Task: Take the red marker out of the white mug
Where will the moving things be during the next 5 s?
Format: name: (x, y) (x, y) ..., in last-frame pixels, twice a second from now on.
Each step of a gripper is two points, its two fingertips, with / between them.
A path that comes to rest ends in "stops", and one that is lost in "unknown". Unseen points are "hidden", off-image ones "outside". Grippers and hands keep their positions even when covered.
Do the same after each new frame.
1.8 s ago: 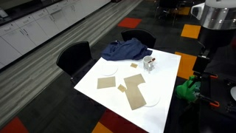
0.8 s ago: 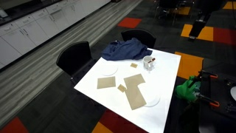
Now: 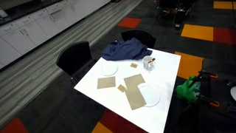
gripper: (183, 21)/(177, 30) (172, 24)/(167, 32) (170, 28)/(166, 36) (169, 35)/(166, 42) (168, 39)/(166, 46) (167, 39)/(164, 47) (162, 45)/(159, 52) (158, 50)/(157, 55) (155, 53)/(154, 57) (153, 56)/(153, 60) (154, 57)/(154, 60)

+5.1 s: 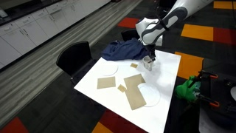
red marker: (150, 61) (150, 61) (151, 57) (154, 49) (157, 44) (161, 38) (164, 39) (167, 41) (168, 45) (167, 52) hidden
gripper: (155, 57)/(154, 60) (155, 58)/(155, 60) (155, 55)/(155, 56) (161, 43)/(161, 45) (168, 35)/(167, 36) (169, 35)/(168, 37) (168, 36)/(167, 38) (174, 41)/(172, 43) (176, 47)/(174, 49) (174, 55)/(172, 56) (174, 59)/(172, 60)

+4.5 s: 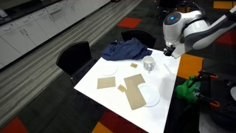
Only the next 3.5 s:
red marker: (167, 52) hidden hidden hidden hidden (163, 62) stops
gripper: (174, 54)/(172, 56) (174, 59)/(172, 60) (172, 61)/(170, 63) (168, 63)/(166, 64) (167, 62)/(162, 65) (168, 57)/(159, 63) (172, 50)/(162, 56) (173, 44)/(163, 52)

